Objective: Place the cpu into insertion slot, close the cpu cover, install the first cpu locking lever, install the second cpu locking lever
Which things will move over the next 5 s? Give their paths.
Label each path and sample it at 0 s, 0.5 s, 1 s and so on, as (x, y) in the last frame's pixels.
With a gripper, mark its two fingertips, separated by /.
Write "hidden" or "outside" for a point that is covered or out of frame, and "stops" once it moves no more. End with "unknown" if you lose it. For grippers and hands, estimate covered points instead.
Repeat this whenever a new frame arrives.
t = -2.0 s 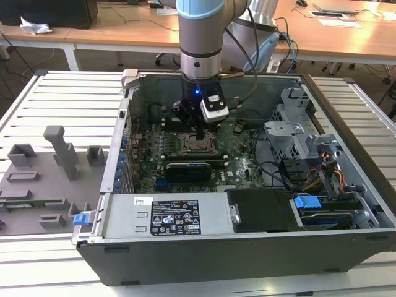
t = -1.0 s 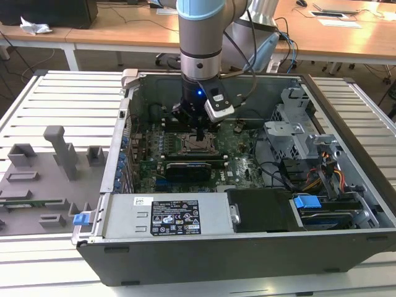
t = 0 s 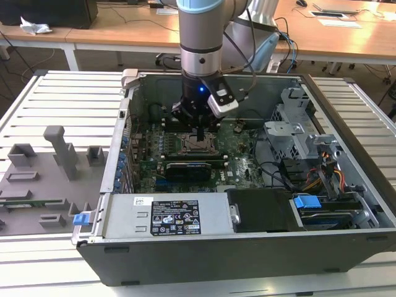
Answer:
gripper: (201, 140)/(201, 140) (201, 138)/(201, 138) (201, 138)/(201, 138) (201, 138)/(201, 138) (201, 138)/(201, 138) (202, 143)/(202, 143) (203, 148)/(202, 148) (203, 150)/(203, 150) (202, 152)/(202, 152) (200, 150)/(199, 150) (196, 149)/(196, 149)

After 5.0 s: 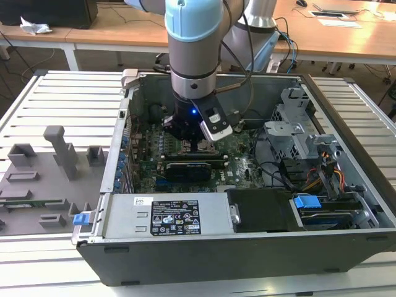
gripper: (196, 149)/(196, 149) (193, 150)/(193, 150) (190, 152)/(190, 152) (187, 153)/(187, 153) (184, 151)/(184, 151) (182, 151)/(182, 151) stops

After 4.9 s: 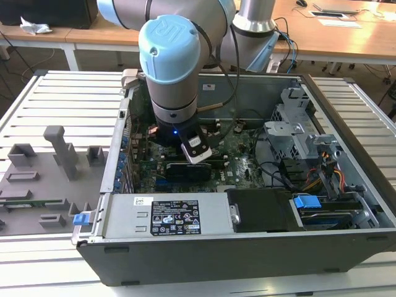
gripper: (181, 152)/(181, 152) (181, 153)/(181, 153) (181, 153)/(181, 153) (181, 154)/(181, 154) (181, 153)/(181, 153) (181, 149)/(181, 149) (185, 150)/(184, 150) (192, 150)/(192, 150) (193, 147)/(193, 147) (197, 145)/(197, 145) (197, 142)/(197, 142)

